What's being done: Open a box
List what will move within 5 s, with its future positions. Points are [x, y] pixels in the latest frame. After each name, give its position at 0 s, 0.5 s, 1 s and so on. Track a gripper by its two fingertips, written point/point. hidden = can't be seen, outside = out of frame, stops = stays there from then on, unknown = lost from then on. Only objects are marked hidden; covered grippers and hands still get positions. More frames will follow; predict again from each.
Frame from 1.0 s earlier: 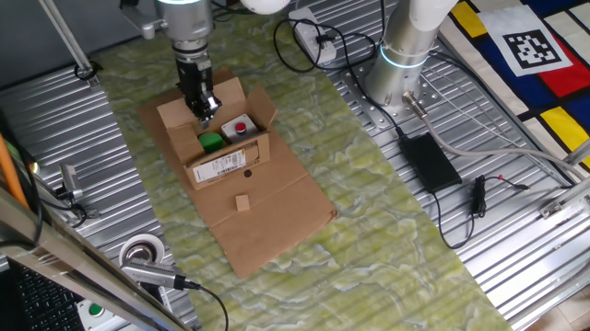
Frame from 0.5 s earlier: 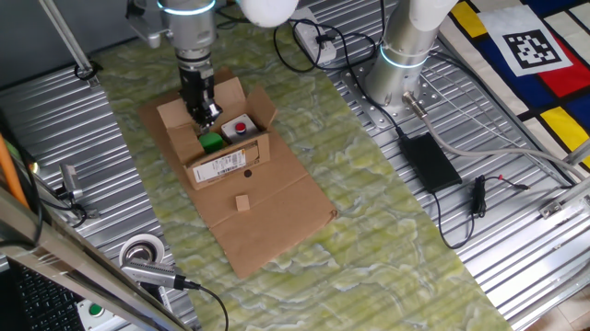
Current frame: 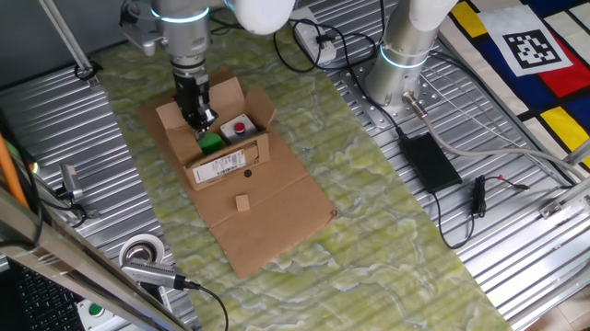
gripper: [200, 139]/[200, 139] [200, 138]/[200, 138] [202, 142]/[202, 142] [194, 144]/[194, 144] [186, 143]/[186, 143] [173, 149]/[173, 149] [168, 156]/[168, 156] [168, 161]/[168, 161] [166, 158]/[166, 158] [162, 150]/[162, 150] [163, 156]/[163, 156]

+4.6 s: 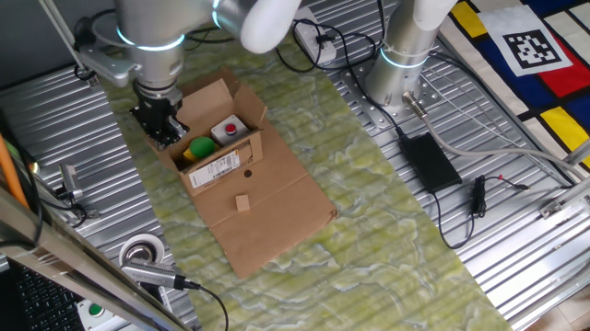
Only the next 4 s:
gripper: [163, 149]/[163, 149] [163, 157]/[163, 157] [165, 158]/[165, 158] [166, 158]/[166, 158] [169, 160]/[169, 160] [174, 162]/[174, 162] [174, 161]/[174, 161] [175, 161]/[175, 161] [176, 154]/[176, 154]

